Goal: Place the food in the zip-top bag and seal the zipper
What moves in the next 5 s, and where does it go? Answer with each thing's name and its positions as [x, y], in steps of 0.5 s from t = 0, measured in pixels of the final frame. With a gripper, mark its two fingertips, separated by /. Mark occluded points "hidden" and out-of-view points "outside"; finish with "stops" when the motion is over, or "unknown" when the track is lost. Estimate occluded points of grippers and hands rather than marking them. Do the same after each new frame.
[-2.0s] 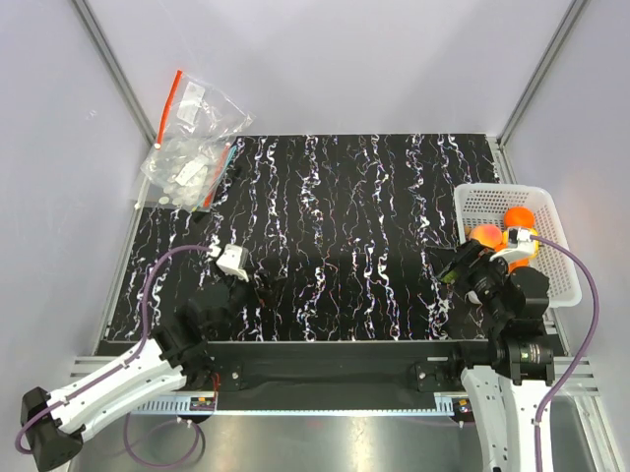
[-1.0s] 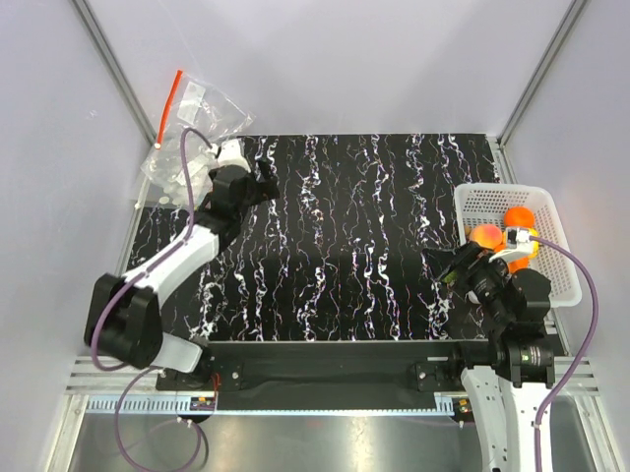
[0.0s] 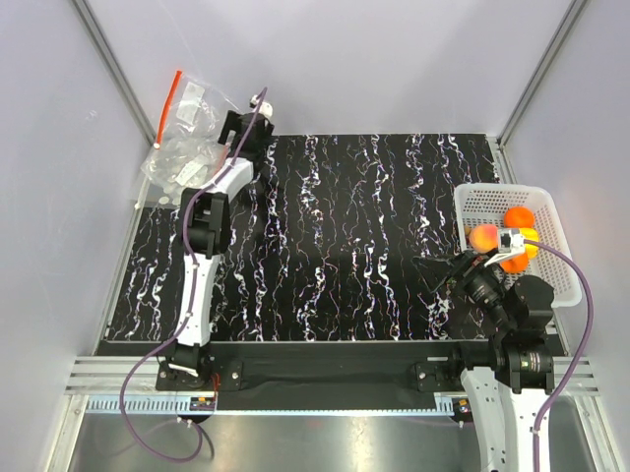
clear zip-top bag with orange zipper: [196, 115] [187, 118] [187, 104] [231, 144] [268, 216] [305, 289] [301, 304] [295, 309] [300, 313] stops
robot's left gripper: [222, 134]/[248, 141] [217, 132]/[217, 132] [223, 104]/[223, 104] [290, 162]/[290, 162] [332, 270]/[332, 270] [290, 296]/[307, 301] [223, 276]/[256, 273] [246, 289]/[279, 292] [270, 307]/[274, 308] [278, 312]/[278, 312] [279, 311]/[279, 311]
robot's right gripper: [415, 257]/[438, 255] [413, 260]/[435, 258] [415, 259]/[438, 257] [419, 256]/[444, 261] [419, 254]/[444, 261] [414, 250]/[437, 259] [394, 257]/[414, 265] [359, 269]/[379, 273] [337, 286]/[357, 290] [326, 281]/[343, 286] [327, 287]/[345, 292]

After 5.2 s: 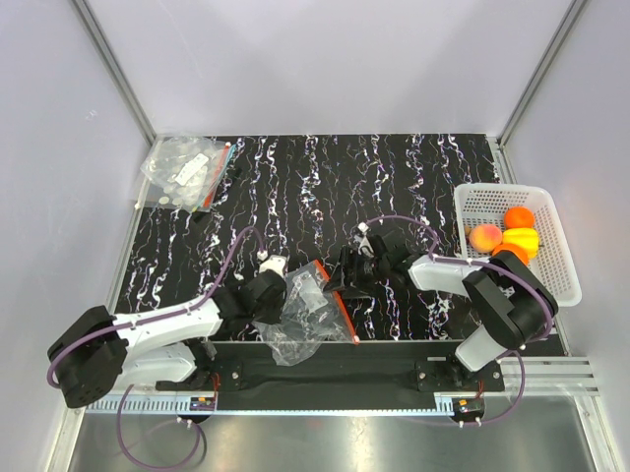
clear zip-top bag with orange zipper: [304, 314] [306, 311] [308, 309] [317, 301] [327, 292] [337, 283] [339, 288] [340, 292] [338, 299] [339, 303] [335, 304]
robot's left gripper: [280, 311]/[280, 311] [284, 311]/[284, 311] [287, 311]/[287, 311] [288, 305]/[288, 305] [285, 264]/[303, 269] [315, 263]/[332, 269] [350, 268]/[354, 270] [350, 278]/[354, 279] [345, 289]/[348, 290] [347, 297]/[348, 297] [336, 295]/[337, 296]
robot's right gripper: [325, 290]/[342, 295] [322, 283]/[336, 288] [324, 277]/[330, 279] [324, 284]/[324, 284] [339, 252]/[339, 252] [357, 264]/[357, 264] [360, 265]/[360, 265] [358, 280]/[364, 279] [348, 284]/[365, 282] [350, 276]/[361, 278] [370, 285]/[388, 290]

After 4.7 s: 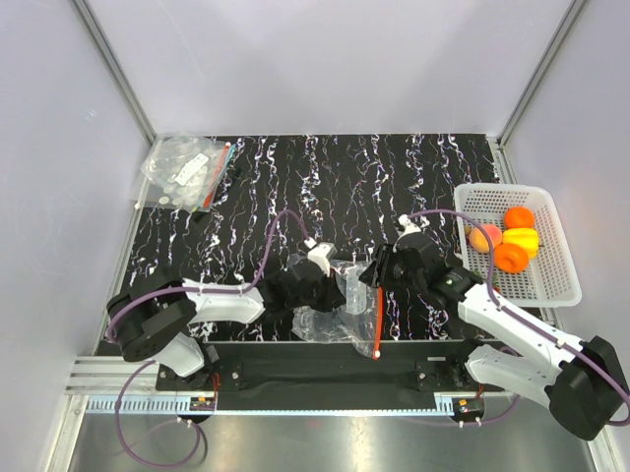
clear zip-top bag with orange zipper: [339, 303] [333, 304] [332, 306] [332, 296] [342, 263] [341, 262] [343, 262] [342, 260] [343, 254] [346, 252] [348, 252]
robot's left gripper: [344, 299]/[346, 299] [328, 295]/[329, 295] [329, 300]/[329, 300] [328, 298]/[328, 299] [325, 258]/[340, 265] [335, 261]/[351, 273] [356, 270]/[372, 287] [361, 271]/[364, 274] [359, 268]/[359, 268] [348, 265]/[348, 265] [353, 265]/[353, 265]
robot's right gripper: [361, 277]/[372, 279] [371, 295]/[391, 301] [359, 299]/[374, 307] [360, 282]/[360, 282] [369, 249]/[369, 249] [374, 253]/[374, 253] [373, 253]/[373, 253] [372, 252]/[372, 252] [363, 245]/[383, 257] [382, 252]/[401, 263] [373, 252]/[389, 261]

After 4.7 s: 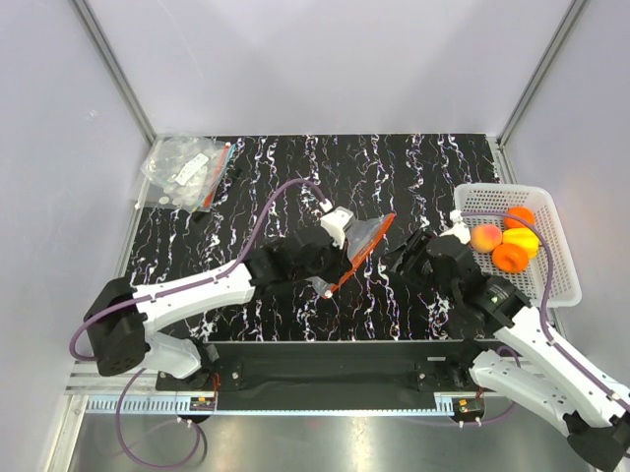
clear zip-top bag with orange zipper: [348, 252] [348, 252] [349, 252] [350, 253] [355, 269] [354, 263] [353, 262] [353, 260] [351, 260] [345, 256] [342, 256]
robot's left gripper: [351, 266]/[351, 266] [354, 265]/[354, 265] [355, 269]/[355, 269] [330, 255]/[330, 255] [342, 242]/[358, 253] [343, 249]/[365, 266] [350, 256]/[371, 273] [353, 255]/[370, 268] [352, 251]/[362, 258] [333, 230]/[333, 230] [331, 229]/[331, 229]
robot's right gripper: [383, 257]/[400, 266] [368, 251]/[384, 260] [369, 255]/[372, 256] [376, 265]/[376, 265] [377, 265]/[377, 265] [375, 259]/[375, 259] [373, 258]/[373, 258] [372, 256]/[372, 256] [372, 256]/[372, 256] [374, 268]/[374, 268] [378, 280]/[380, 280]

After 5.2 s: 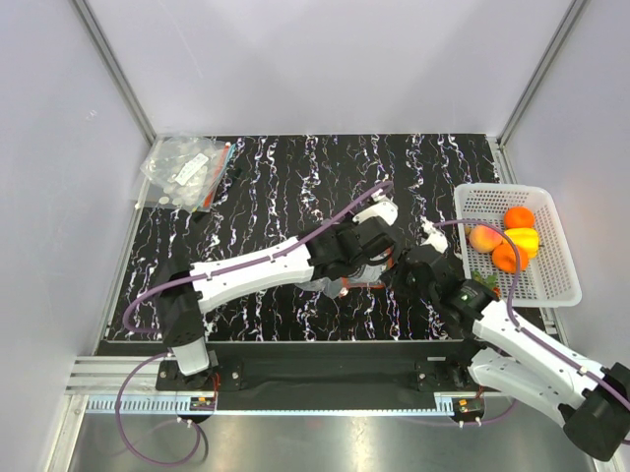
peach: [485, 238] [485, 238] [485, 238] [485, 238] [485, 234] [485, 232] [488, 233] [492, 215] [454, 221] [414, 229] [397, 240]
robot's left gripper: [340, 235]/[340, 235] [344, 237]/[344, 237] [345, 234]/[345, 234] [342, 232]/[342, 232] [341, 233]/[341, 233] [341, 233]/[341, 233] [341, 233]/[341, 233] [342, 235]/[342, 235] [352, 239]/[352, 239] [360, 235]/[360, 235] [360, 235]/[360, 235]
robot's right gripper: [383, 276]/[388, 278] [391, 271]/[414, 280] [444, 235]/[473, 256] [478, 226]/[500, 253] [477, 214]/[495, 240] [478, 217]/[495, 241] [482, 225]/[496, 246] [492, 200]/[508, 222] [450, 216]/[467, 231] [407, 225]/[421, 234] [381, 239]/[396, 248]

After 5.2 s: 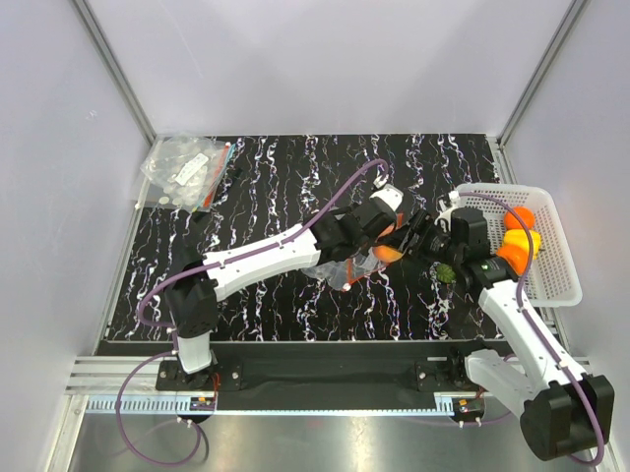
clear zip-top bag with orange zipper: [351, 253] [355, 251] [355, 249] [344, 228] [339, 228] [343, 239] stops
peach: [389, 245] [376, 248] [347, 245] [342, 233] [341, 234] [342, 245] stops
flat orange persimmon-like fruit: [513, 260] [513, 260] [513, 260] hidden hidden [513, 260] [511, 257] [509, 243] [502, 223] [459, 215] [417, 218]
robot's left gripper: [361, 235]/[361, 235] [366, 238]/[366, 238] [362, 232]/[362, 232] [340, 207]/[340, 207] [340, 218]/[340, 218] [346, 224]/[346, 224] [346, 224]/[346, 224] [346, 223]/[346, 223] [349, 226]/[349, 226] stops
robot's right gripper: [381, 241]/[397, 252] [372, 242]/[394, 256] [386, 237]/[406, 249] [412, 223]/[440, 236] [497, 225]/[523, 253] [515, 240]/[530, 271] [510, 243]/[519, 274] [507, 241]/[514, 268] [499, 207]/[513, 232] [438, 206]/[459, 220] [393, 214]/[414, 217]

